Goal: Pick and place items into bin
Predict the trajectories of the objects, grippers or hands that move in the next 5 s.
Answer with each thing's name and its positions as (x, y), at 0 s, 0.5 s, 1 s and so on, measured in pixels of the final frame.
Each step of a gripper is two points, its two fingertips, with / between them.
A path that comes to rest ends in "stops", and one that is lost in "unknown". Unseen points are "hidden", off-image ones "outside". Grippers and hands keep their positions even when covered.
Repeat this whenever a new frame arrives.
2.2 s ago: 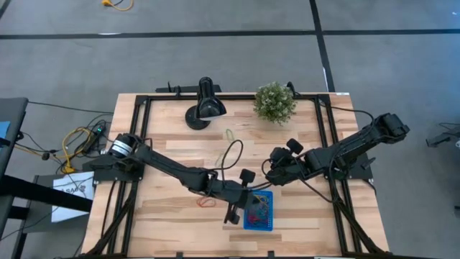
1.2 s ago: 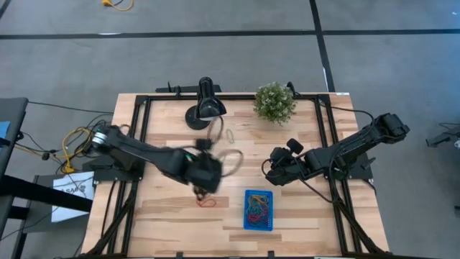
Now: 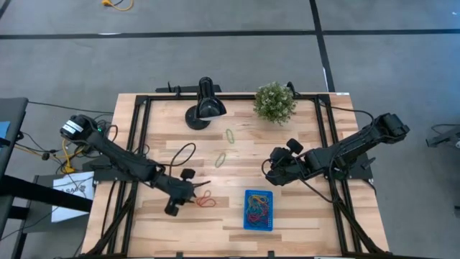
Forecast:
red rubber bands: (206, 200) (206, 200) (206, 200) (211, 199) hidden (252, 218) (258, 219) stops
robot's left gripper: (197, 197)/(195, 201) (198, 203)/(196, 207) (202, 203)/(200, 207) (206, 199)/(206, 199) (231, 209)/(231, 209) (243, 219)/(243, 219) (259, 224)/(259, 224) (262, 216)/(261, 217) (261, 203)/(259, 208) (211, 155)/(210, 160) (186, 136)/(186, 140)
robot's right gripper: (269, 159)/(272, 154) (269, 159)/(272, 154) (269, 159)/(272, 154) (269, 159)/(272, 154) (268, 160)/(271, 155) (270, 159)/(273, 154) (276, 170)/(279, 165) (276, 174)/(279, 168) (274, 175)/(277, 169) (258, 166)/(261, 160) (228, 152)/(230, 147)

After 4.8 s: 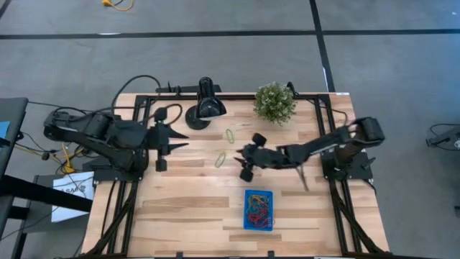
robot's right gripper: (235, 159)/(237, 153) (225, 146)/(227, 141) (229, 142)/(232, 137) (229, 142)/(231, 137) (229, 142)/(232, 138) (229, 146)/(231, 142) (229, 143)/(229, 143) (226, 149)/(226, 149) (228, 150)/(229, 147) (225, 146)/(227, 139) (226, 143)/(229, 138)

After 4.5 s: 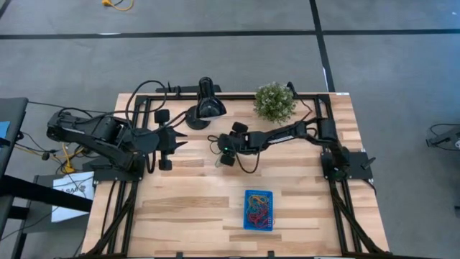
robot's left gripper: (187, 136)/(187, 141) (185, 137)/(185, 141) (185, 137)/(185, 141) (185, 137)/(185, 141) (184, 138)/(185, 142) (185, 138)/(185, 142) (186, 139)/(186, 143) (186, 139)/(186, 143) (186, 139)/(186, 143) (185, 139)/(185, 143) (193, 152)/(193, 156)
robot's right gripper: (225, 146)/(227, 139) (226, 143)/(229, 138) (228, 141)/(228, 140) (225, 149)/(225, 149) (247, 199)/(247, 199) (261, 225)/(261, 225) (261, 221)/(261, 219) (257, 220)/(259, 213) (239, 194)/(240, 187) (217, 168)/(217, 161) (218, 172)/(218, 166)

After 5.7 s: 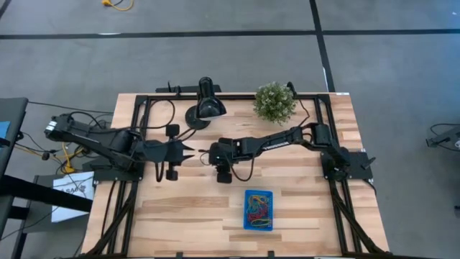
robot's left gripper: (194, 150)/(194, 155) (193, 149)/(193, 154) (193, 149)/(193, 154) (193, 149)/(193, 154) (193, 149)/(193, 154) (193, 149)/(193, 154) (193, 149)/(193, 154) (194, 149)/(194, 154) (194, 149)/(194, 153) (192, 149)/(192, 154) (168, 142)/(169, 146)
robot's right gripper: (217, 168)/(217, 163) (216, 169)/(216, 164) (217, 171)/(217, 167) (217, 164)/(217, 161) (219, 160)/(219, 157) (219, 160)/(219, 160) (235, 183)/(235, 183) (256, 218)/(256, 218) (260, 226)/(261, 222) (266, 227)/(267, 220) (272, 189)/(273, 182)

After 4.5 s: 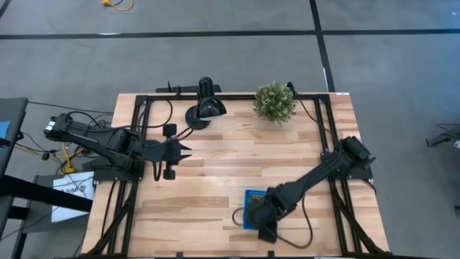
robot's left gripper: (192, 149)/(192, 154) (168, 142)/(169, 146) (145, 145)/(144, 149) (146, 144)/(145, 148) (162, 151)/(160, 155) (171, 157)/(169, 161) (173, 141)/(173, 145) (178, 140)/(178, 143) stops
robot's right gripper: (266, 227)/(267, 220) (272, 189)/(273, 182) (276, 187)/(274, 180) (281, 167)/(279, 160) (286, 156)/(285, 150) (286, 153)/(285, 147) (284, 145)/(284, 140) stops

